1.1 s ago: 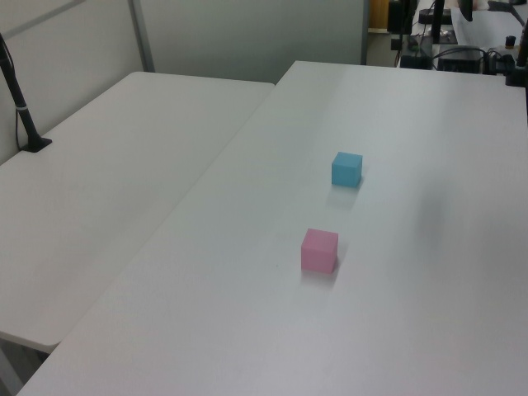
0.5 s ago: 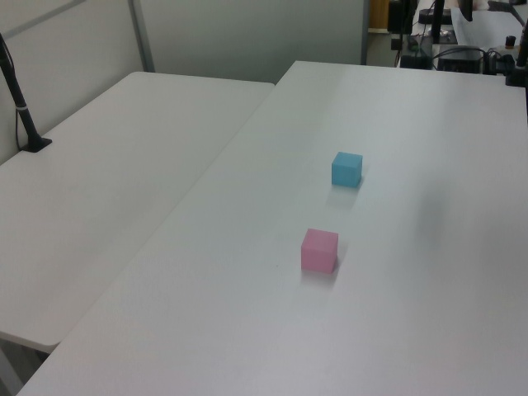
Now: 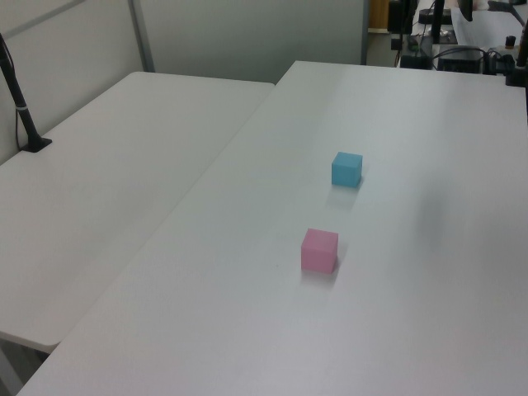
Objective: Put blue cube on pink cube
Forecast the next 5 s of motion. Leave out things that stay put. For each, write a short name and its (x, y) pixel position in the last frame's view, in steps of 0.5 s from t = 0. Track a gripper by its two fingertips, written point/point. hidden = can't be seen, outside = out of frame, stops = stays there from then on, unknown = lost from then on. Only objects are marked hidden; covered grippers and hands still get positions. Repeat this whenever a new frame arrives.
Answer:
blue cube: (346, 169) (346, 169) (346, 169) (346, 169) (346, 169) (346, 169) (344, 160) (338, 116) (338, 86) (335, 102) (336, 148)
gripper: (406, 35)/(396, 50) (395, 48)/(385, 63) (376, 90)/(366, 107) (363, 136)/(353, 154) (357, 152)/(347, 171) (354, 158)/(345, 176) (350, 162)/(344, 173) (345, 107)/(338, 118) (345, 78)/(338, 87) (338, 90)/(331, 100) (343, 144)/(337, 158)

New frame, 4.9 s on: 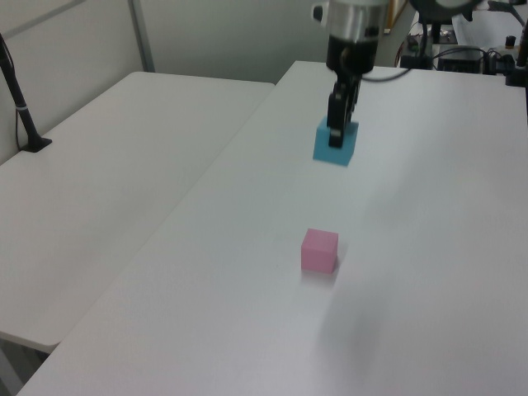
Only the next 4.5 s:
blue cube: (336, 142) (335, 177) (323, 217) (321, 221) (319, 222) (318, 225) stops
gripper: (342, 131)/(335, 143) (343, 166)/(335, 181) (330, 207)/(323, 224) (328, 211)/(321, 229) (325, 212)/(318, 228) (328, 208)/(316, 236) (324, 195)/(311, 223) (368, 99)/(356, 125) (392, 42)/(384, 62) (414, 17)/(407, 31)

